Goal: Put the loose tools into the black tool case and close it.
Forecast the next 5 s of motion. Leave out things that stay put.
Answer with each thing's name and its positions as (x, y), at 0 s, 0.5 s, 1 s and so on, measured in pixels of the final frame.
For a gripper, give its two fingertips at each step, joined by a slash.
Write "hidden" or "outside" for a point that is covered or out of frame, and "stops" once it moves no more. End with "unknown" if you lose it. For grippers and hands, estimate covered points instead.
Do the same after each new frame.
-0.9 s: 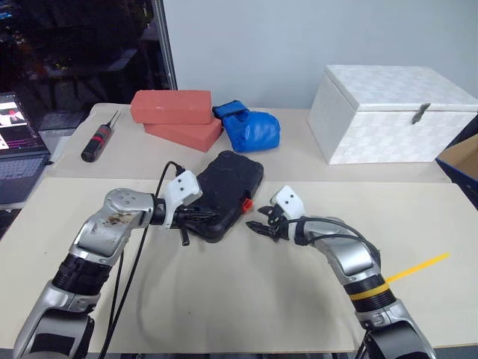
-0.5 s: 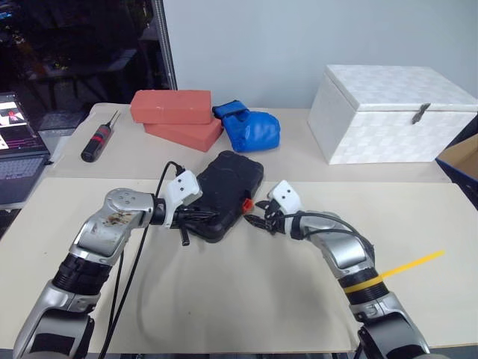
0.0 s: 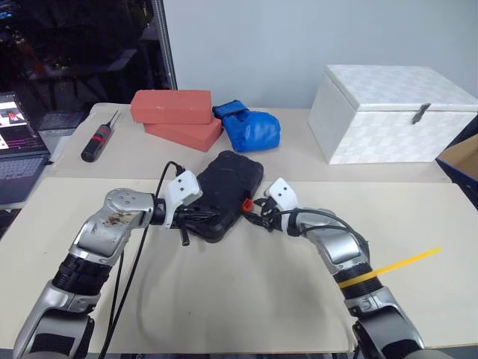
right gripper: (241, 213)/(253, 201) (241, 213)/(251, 203) (243, 212)/(252, 203) (244, 212)/(252, 202) (244, 211)/(253, 201) (241, 211)/(253, 197) (245, 211)/(252, 202) (252, 208)/(253, 206) (251, 203)/(252, 202) (246, 207)/(248, 205) (244, 210)/(245, 208)

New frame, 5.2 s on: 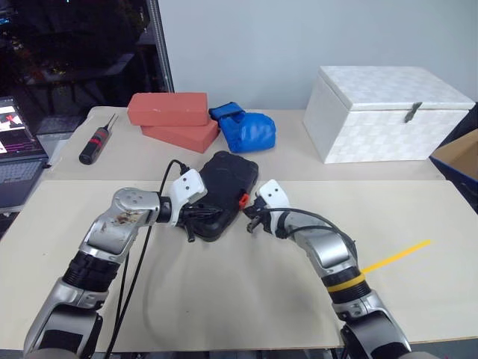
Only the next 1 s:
right gripper: (243, 211)/(243, 209) (243, 209)/(243, 207) (229, 193)/(230, 191)

